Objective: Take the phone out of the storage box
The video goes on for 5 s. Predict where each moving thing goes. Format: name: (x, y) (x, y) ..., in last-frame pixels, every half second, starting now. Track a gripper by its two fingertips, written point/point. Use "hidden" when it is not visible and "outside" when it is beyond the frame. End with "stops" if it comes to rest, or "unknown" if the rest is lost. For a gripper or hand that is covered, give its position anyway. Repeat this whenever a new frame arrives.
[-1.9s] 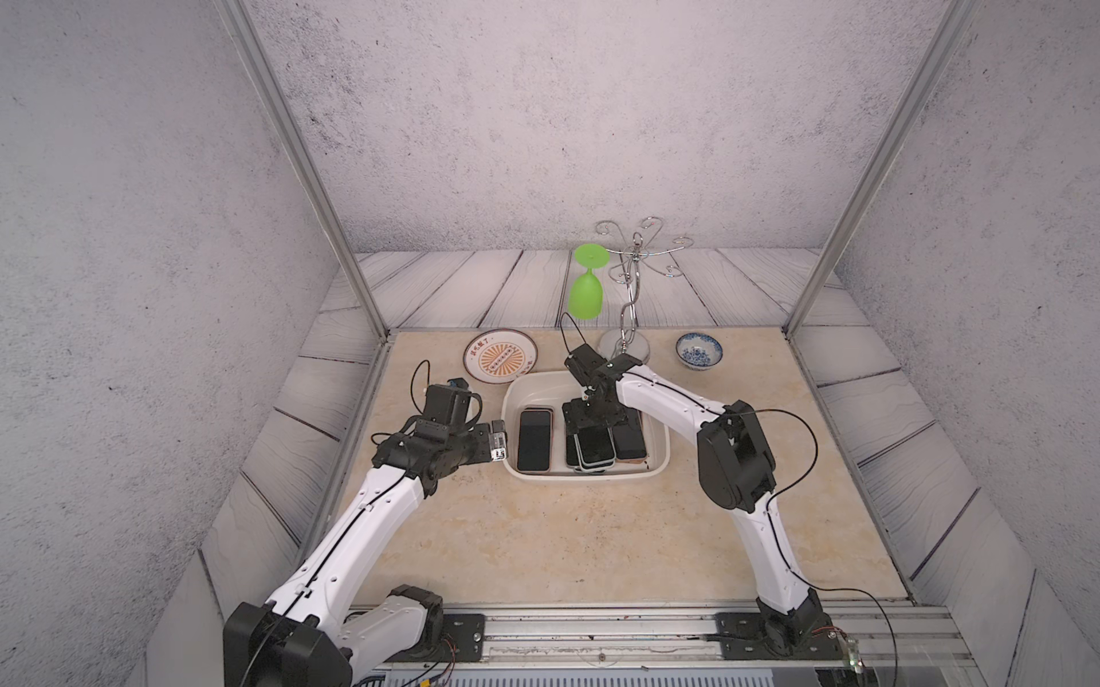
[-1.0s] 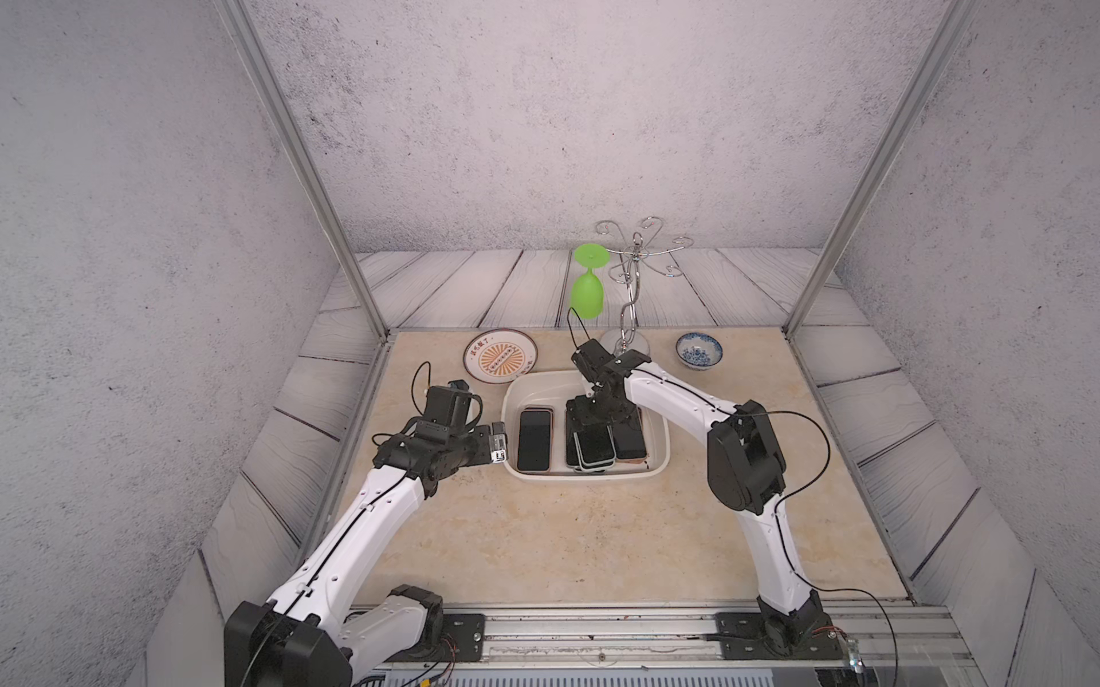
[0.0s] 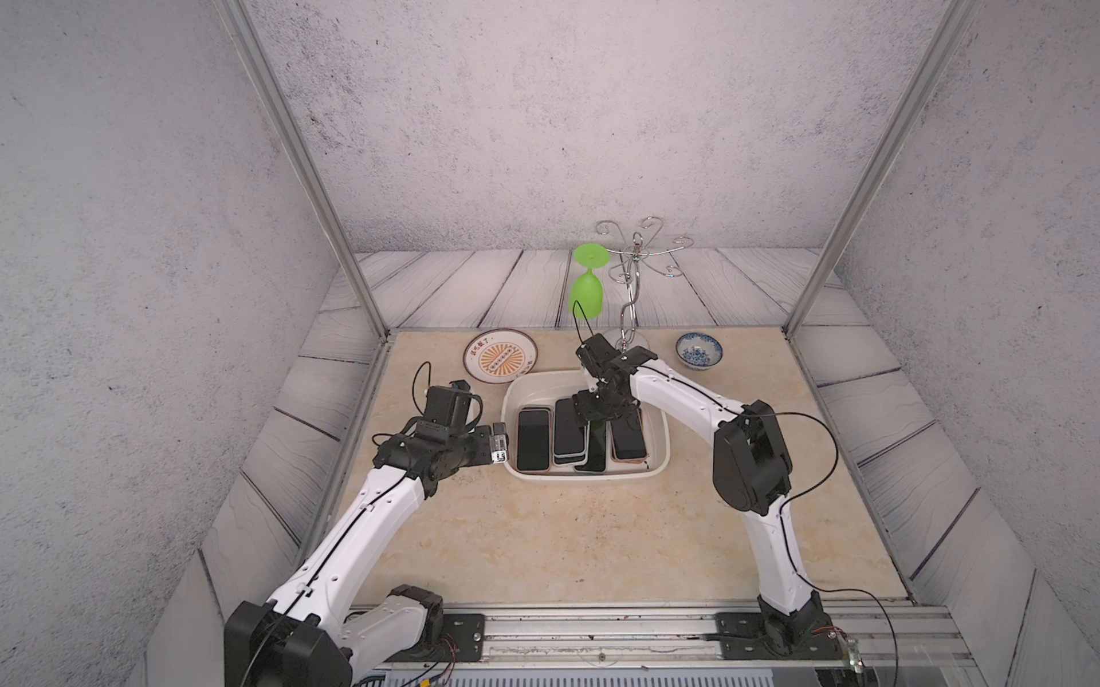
robot's left gripper: (462, 446)/(506, 440) (487, 445)/(528, 440) (509, 438)/(548, 433) (509, 441)/(548, 436) (509, 447)/(548, 442) (507, 446)/(547, 442) (497, 445)/(538, 440) stops
robot's right gripper: (578, 420)/(608, 415) (576, 411)/(610, 406) (579, 415)/(602, 416) (579, 417)/(582, 418) (593, 419)/(598, 421) (592, 408)/(626, 415) (570, 402)/(611, 399) (554, 410)/(594, 402) (555, 419)/(594, 410) (560, 418)/(593, 411) (571, 417)/(603, 411)

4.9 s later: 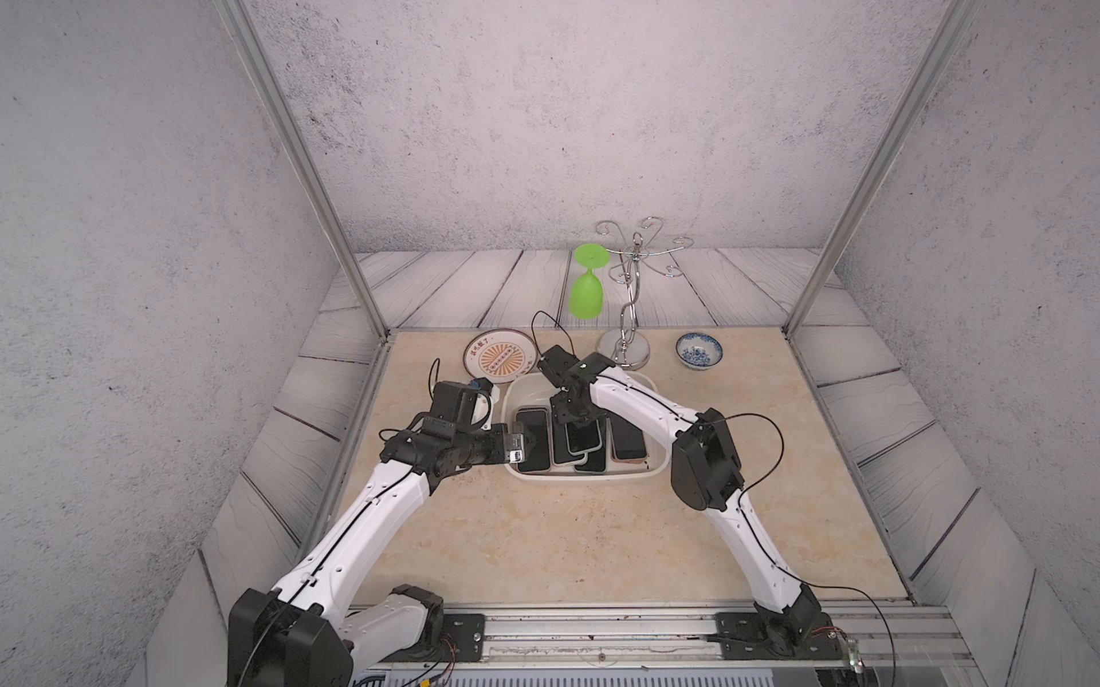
black phone in pale green case: (581, 424) (595, 412) (591, 412) (587, 412) (572, 492) (560, 535) (572, 526) stops
robot's left gripper: (494, 444)/(534, 440) (522, 438)/(553, 429) (567, 425)/(589, 413) (576, 416)/(579, 414) (563, 500)/(566, 499) (552, 533)/(556, 532) (547, 531)/(568, 523) (531, 520)/(566, 512) (532, 503)/(569, 500) (524, 494)/(562, 492) (540, 466)/(577, 470)
robot's right gripper: (566, 417)/(598, 410) (574, 407)/(606, 405) (562, 404)/(593, 406) (565, 400)/(593, 406) (593, 377)/(621, 387) (589, 389)/(617, 398) (598, 401)/(630, 406) (609, 416)/(644, 412) (610, 419)/(641, 413) (610, 419)/(640, 413) (615, 400)/(646, 395)

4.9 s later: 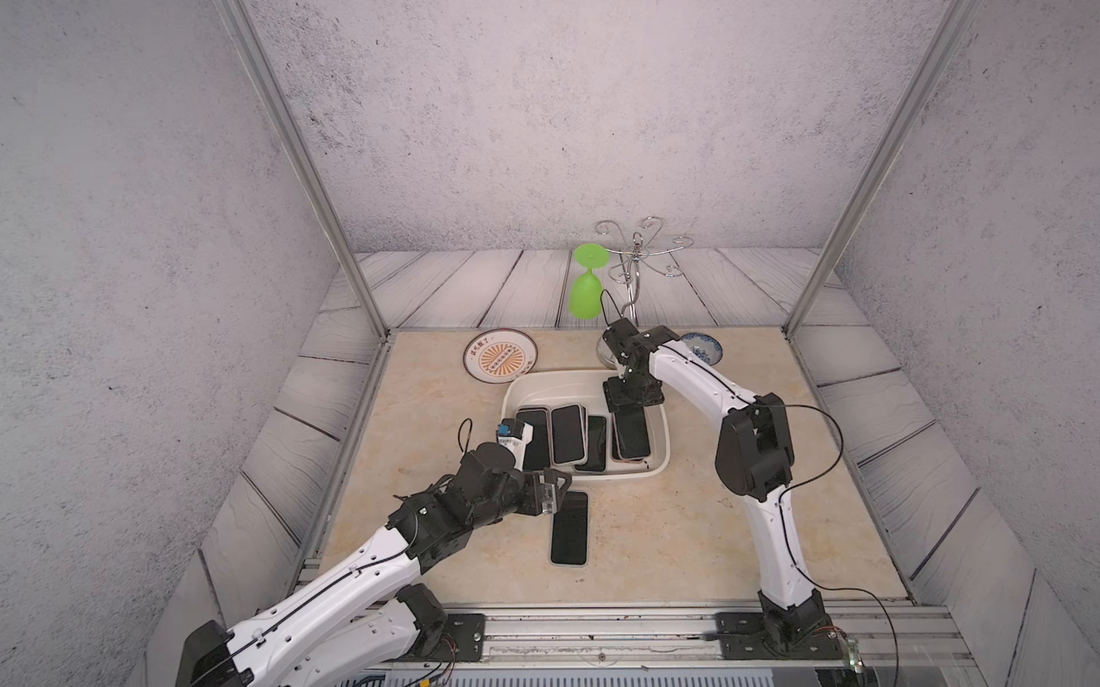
black phone in pink case: (631, 429) (621, 426) (616, 424) (617, 424) (617, 424) (617, 424) (615, 412) (612, 393) (610, 394) (610, 396) (583, 423)
robot's left gripper: (532, 475)/(570, 478) (565, 437)/(600, 441) (553, 439)/(589, 442) (548, 447)/(584, 450) (543, 457)/(579, 458) (537, 459)/(572, 459) (536, 456)/(571, 457) (572, 427)/(602, 423) (594, 423)/(615, 414) (603, 418)/(606, 416) (576, 446)/(579, 446)
robot's right gripper: (614, 409)/(645, 403) (616, 400)/(639, 395) (596, 437)/(630, 421) (597, 438)/(631, 420) (601, 439)/(634, 420) (601, 437)/(627, 424) (602, 433)/(629, 421) (601, 403)/(630, 394) (596, 406)/(625, 401) (594, 406)/(622, 406) (593, 394)/(622, 396)

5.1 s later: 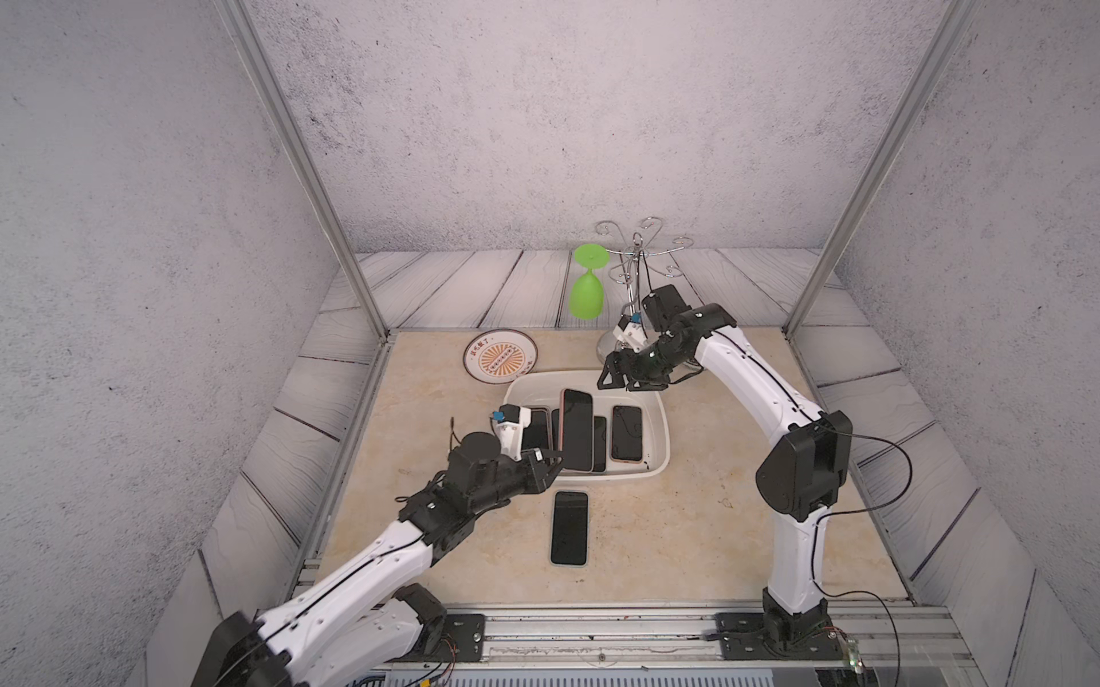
black phone in pink case: (576, 429) (523, 499) (524, 530) stops
robot's left gripper: (563, 455)/(566, 455) (504, 541)/(509, 540) (511, 556)/(516, 555) (520, 553)/(533, 550) (499, 560)/(535, 552) (507, 526)/(545, 523) (510, 513)/(549, 514) (524, 483)/(561, 489) (566, 439)/(601, 448) (558, 435)/(593, 444) (552, 444)/(587, 452)
robot's right gripper: (598, 387)/(627, 389) (601, 388)/(631, 389) (604, 395)/(634, 395) (613, 423)/(649, 421) (608, 425)/(645, 421) (612, 429)/(649, 422) (616, 436)/(646, 430) (613, 425)/(643, 421) (611, 387)/(640, 384) (611, 427)/(647, 417) (611, 431)/(648, 420)

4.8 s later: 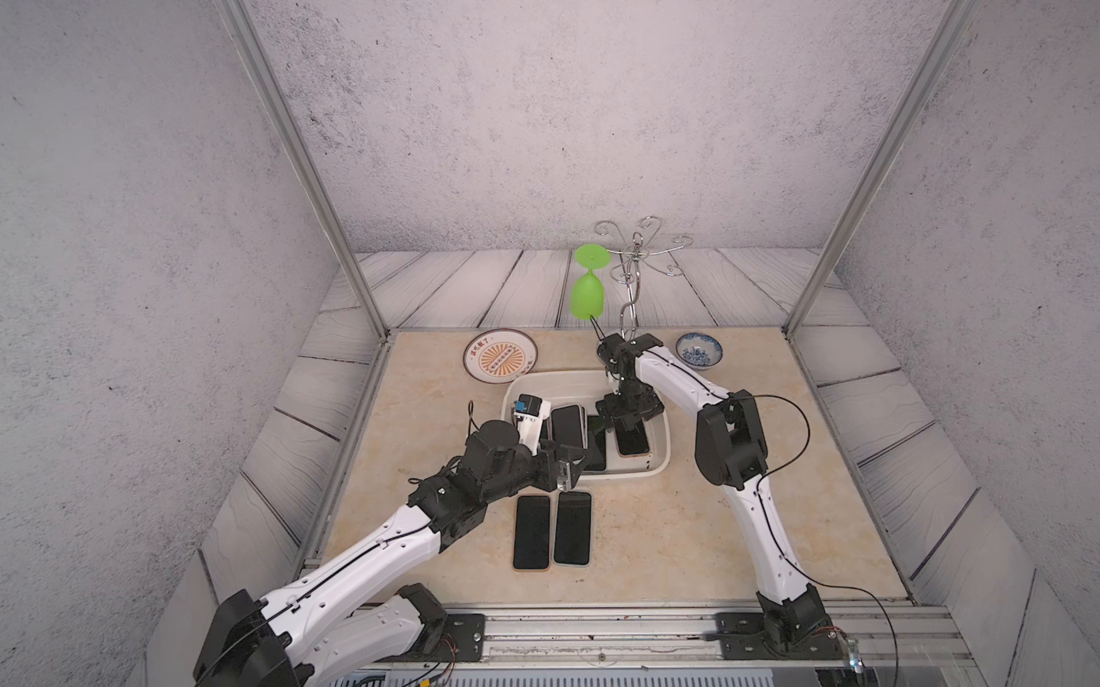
black phone in pink case: (629, 428) (629, 428) (629, 428) (629, 428) (629, 429) (630, 422) (630, 413) (626, 414) (620, 414) (612, 416) (604, 417)
robot's left gripper: (554, 444)/(589, 452) (549, 447)/(584, 454) (543, 452)/(578, 459) (538, 454)/(574, 460) (535, 455)/(571, 460) (544, 447)/(578, 455) (573, 431)/(604, 441) (596, 434)/(625, 437) (606, 440)/(629, 438) (608, 435)/(613, 434) (593, 436)/(597, 436)
robot's right gripper: (611, 429)/(648, 418) (610, 434)/(647, 423) (607, 435)/(644, 426) (610, 438)/(646, 429) (616, 438)/(646, 430) (612, 433)/(641, 428) (615, 410)/(644, 407) (610, 416)/(639, 416) (603, 415)/(632, 418) (597, 422)/(623, 429) (592, 415)/(608, 424)

